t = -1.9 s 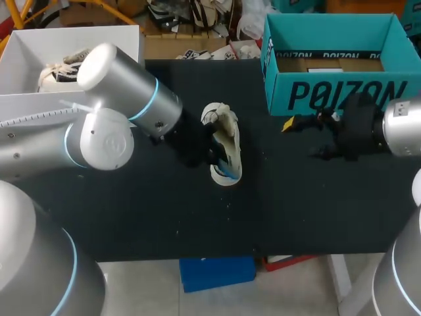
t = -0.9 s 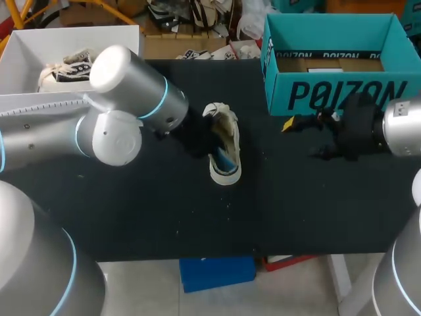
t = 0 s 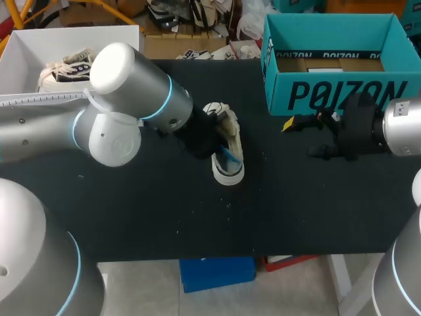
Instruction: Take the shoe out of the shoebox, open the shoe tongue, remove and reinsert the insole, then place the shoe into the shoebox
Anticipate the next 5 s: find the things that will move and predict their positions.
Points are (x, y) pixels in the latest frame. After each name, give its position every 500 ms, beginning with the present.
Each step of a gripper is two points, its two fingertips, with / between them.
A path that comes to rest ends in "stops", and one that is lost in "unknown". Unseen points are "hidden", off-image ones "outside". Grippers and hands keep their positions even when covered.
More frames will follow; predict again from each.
robot's left gripper: (229, 147)/(226, 149) (223, 153)/(221, 154) (234, 147)/(222, 155) (220, 153)/(219, 154) (226, 162)/(226, 162) (227, 163)/(227, 163) (218, 162)/(218, 162) (219, 161)/(219, 161) (221, 165)/(221, 165) (223, 168)/(223, 168) (229, 162)/(229, 162)

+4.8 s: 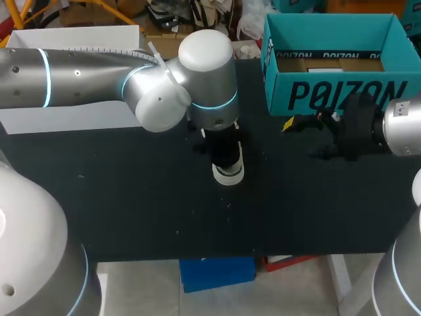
robot's left gripper: (226, 166)/(226, 166) (225, 154)/(225, 154) (201, 135)/(201, 135) (191, 118)/(191, 118) (208, 112)/(208, 112) (216, 130)/(216, 130) (205, 119)/(205, 119) (221, 125)/(221, 125) (219, 126)/(219, 126) (208, 124)/(191, 134) (205, 120)/(176, 137)

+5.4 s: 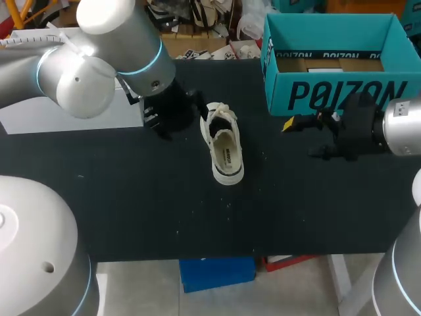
robot's left gripper: (204, 120)/(175, 137) (204, 120)/(175, 137) (204, 120)/(175, 137) (201, 119)/(175, 141) (174, 120)/(158, 150) (147, 125)/(136, 158) stops
robot's right gripper: (285, 129)/(305, 151) (285, 129)/(305, 151) (285, 129)/(305, 151) (285, 129)/(305, 151) (285, 129)/(305, 151) (285, 129)/(305, 150) (274, 118)/(301, 127) (260, 122)/(291, 115) (243, 128)/(272, 111) (230, 128)/(260, 111) (224, 127)/(254, 113)

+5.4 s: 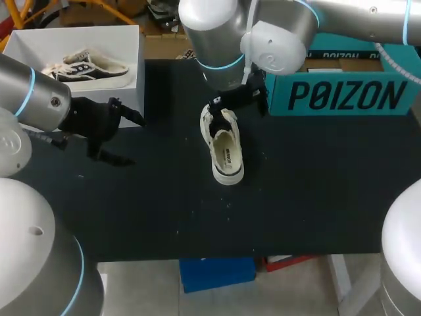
black and white canvas shoe: (223, 143) (223, 143) (223, 143) (223, 143) (226, 136) (233, 118) (242, 93) (257, 73) (267, 64) (276, 57) (295, 45)
white and blue insole: (224, 146) (224, 146) (224, 146) (224, 146) (227, 139) (235, 120) (244, 97) (260, 77) (270, 68) (279, 61) (298, 49)
robot's right gripper: (229, 127)/(259, 115) (231, 128)/(258, 119) (231, 134)/(255, 126) (230, 139)/(252, 133) (238, 135)/(240, 135) (240, 108)/(240, 108) (250, 79)/(251, 79) (261, 58)/(262, 57) (260, 56)/(260, 56) (276, 44)/(276, 43) (295, 30)/(295, 29)

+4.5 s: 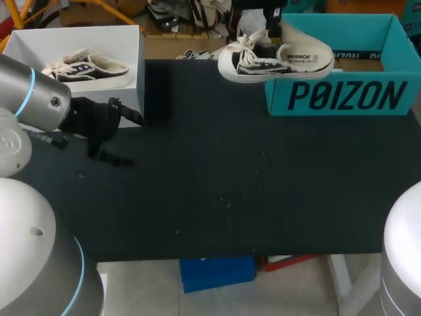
black and white canvas shoe: (276, 57) (295, 45) (314, 34) (328, 36) (339, 41) (339, 48) (339, 49) (340, 45) (341, 41) (341, 42) (337, 52)
white and blue insole: (279, 61) (298, 49) (317, 38) (330, 40) (341, 47) (341, 53) (341, 55) (342, 50) (343, 46) (343, 47) (339, 56)
robot's right gripper: (276, 44)/(276, 43) (295, 30)/(295, 29) (315, 20)/(315, 20) (329, 24)/(329, 23) (340, 31)/(340, 30) (341, 38)/(341, 38) (342, 39)/(342, 39) (345, 27)/(345, 27) (346, 23)/(346, 23) (344, 31)/(344, 31) (339, 42)/(339, 42)

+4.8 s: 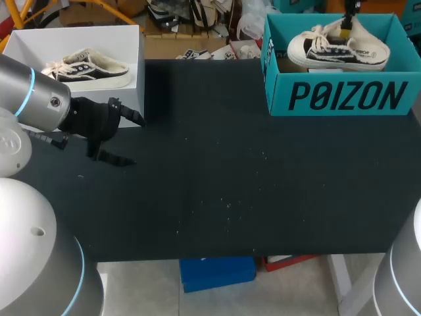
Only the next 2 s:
black and white canvas shoe: (339, 48) (335, 57) (333, 64) (330, 73) (326, 81)
white and blue insole: (341, 53) (337, 62) (335, 68) hidden hidden
robot's right gripper: (342, 37)/(342, 37) (337, 48)/(337, 48) (334, 56)/(334, 56) (331, 64)/(331, 64) (329, 69)/(329, 68)

